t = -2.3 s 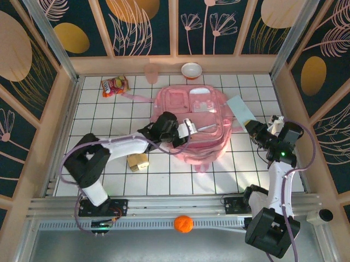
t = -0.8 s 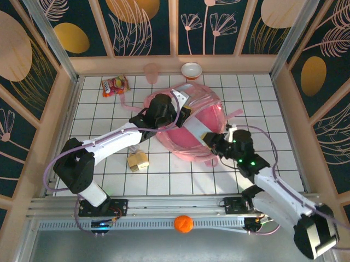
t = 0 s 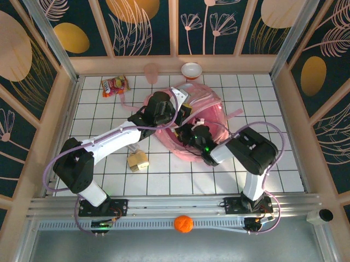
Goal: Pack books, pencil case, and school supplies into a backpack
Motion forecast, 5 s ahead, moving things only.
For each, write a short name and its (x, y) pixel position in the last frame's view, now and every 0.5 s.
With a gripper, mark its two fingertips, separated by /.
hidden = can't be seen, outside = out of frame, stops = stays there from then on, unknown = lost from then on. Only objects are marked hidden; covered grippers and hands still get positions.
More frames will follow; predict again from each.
robot's left gripper: (191, 106)/(191, 107) (190, 106)/(191, 106) (189, 105)/(190, 105) (189, 106)/(190, 106) (189, 107)/(189, 108) (189, 108)/(190, 108) (190, 107)/(190, 107) (190, 107)/(190, 107) (189, 107)/(190, 108) (188, 115)/(189, 116) (169, 115)/(183, 120)
robot's right gripper: (173, 123)/(174, 126) (170, 123)/(171, 130) (170, 129)/(173, 137) (175, 133)/(180, 140) (182, 137)/(188, 142) (179, 132)/(184, 136) (177, 131)/(181, 134) (172, 128)/(176, 131) (185, 135)/(192, 139) (203, 132)/(211, 136) (195, 129)/(206, 129)

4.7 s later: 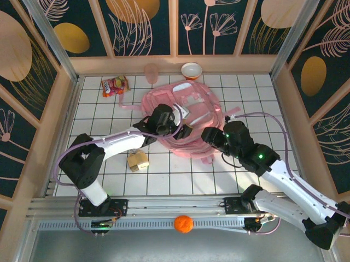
yellow boxy pencil sharpener: (138, 162) (138, 162) (138, 162) (137, 162) (137, 162) (157, 153) (191, 139) (224, 138) (237, 141) (225, 140) (204, 135)
robot's left gripper: (184, 120)/(192, 127) (152, 110)/(167, 110) (121, 118)/(134, 111) (117, 118)/(130, 109) (118, 117)/(130, 108) (116, 116)/(128, 108) (138, 109)/(153, 107) (186, 113)/(197, 127) (191, 120)/(198, 134) (192, 114)/(192, 114) (191, 111)/(191, 111)
robot's right gripper: (204, 132)/(212, 136) (179, 135)/(190, 129) (146, 164)/(145, 149) (136, 167)/(132, 152) (135, 170)/(130, 156) (135, 167)/(132, 156) (161, 135)/(168, 126) (224, 122)/(234, 125) (232, 130)/(241, 135) (223, 128)/(231, 133) (199, 124)/(207, 130)

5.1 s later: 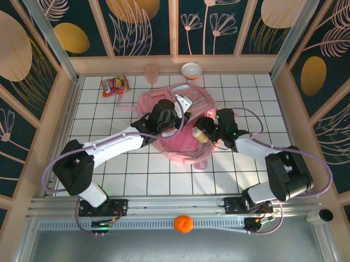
yellow boxy pencil sharpener: (200, 134) (199, 129) (196, 129) (193, 129) (190, 125) (188, 121) hidden hidden hidden hidden hidden
robot's left gripper: (189, 109)/(189, 110) (186, 107)/(187, 108) (188, 104)/(188, 104) (190, 104)/(190, 104) (189, 104)/(190, 104) (189, 104)/(190, 104) (194, 117)/(194, 117) (196, 133)/(201, 138) (157, 100)/(171, 104) (141, 118)/(153, 119) (144, 122)/(152, 131)
robot's right gripper: (196, 123)/(204, 129) (195, 117)/(203, 123) (193, 127)/(201, 132) (188, 121)/(196, 126) (188, 107)/(194, 115) (191, 109)/(197, 119) (211, 118)/(221, 125) (212, 123)/(225, 126) (184, 135)/(192, 122) (185, 152)/(186, 142) (186, 143)/(186, 142)

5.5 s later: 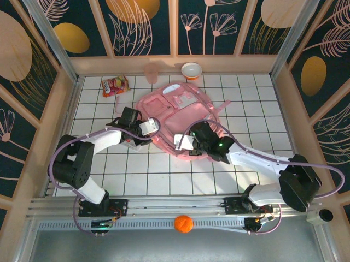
robot's left gripper: (148, 129)/(151, 138) (153, 132)/(153, 133) (151, 126)/(156, 134) (142, 117)/(151, 130) (146, 126)/(152, 138) (150, 126)/(154, 136) (154, 131)/(156, 136) (155, 132)/(155, 133) (160, 134)/(160, 135) (168, 140)/(169, 144) (176, 148)/(176, 148)
robot's right gripper: (186, 140)/(186, 140) (188, 135)/(188, 135) (187, 133)/(187, 133) (190, 129)/(190, 129) (189, 134)/(191, 129) (183, 152)/(185, 140) (186, 155)/(188, 144) (186, 148)/(188, 144) (188, 144)/(189, 142) (187, 141)/(188, 141) (184, 135)/(185, 134)

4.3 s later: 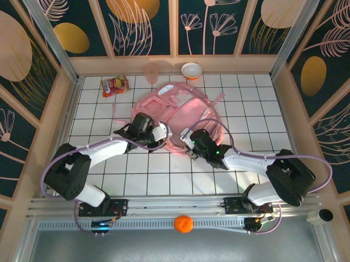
robot's left gripper: (166, 139)/(167, 142) (174, 146)/(175, 149) (174, 146)/(174, 147) (164, 128)/(166, 143) (170, 131)/(169, 138) (175, 141)/(175, 141) (179, 146)/(179, 146) stops
robot's right gripper: (188, 143)/(189, 142) (185, 135)/(185, 135) (187, 134)/(193, 132) (197, 139)/(203, 140) (202, 140)/(206, 142) (215, 136)/(220, 138) (196, 146)/(200, 146) (187, 153)/(195, 151) (188, 151)/(191, 151) (186, 150)/(189, 149) (182, 143)/(185, 142)

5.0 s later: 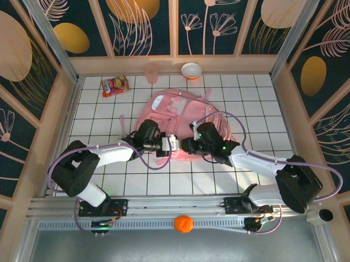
robot's left gripper: (179, 146)/(179, 146) (179, 146)/(179, 146) (178, 142)/(178, 142) (171, 136)/(172, 141) (142, 114)/(154, 113) (134, 135)/(142, 126) (141, 139)/(146, 132) (146, 124)/(152, 116) (140, 108)/(154, 104) (156, 116)/(164, 127) (166, 138)/(167, 151)
robot's right gripper: (182, 143)/(185, 142) (183, 144)/(183, 144) (202, 142)/(202, 142) (207, 140)/(207, 140) (206, 142)/(206, 142) (203, 144)/(203, 144) (197, 147)/(197, 147) (185, 152)/(185, 152) (178, 149)/(178, 149) (176, 146)/(176, 146) (176, 146)/(176, 146)

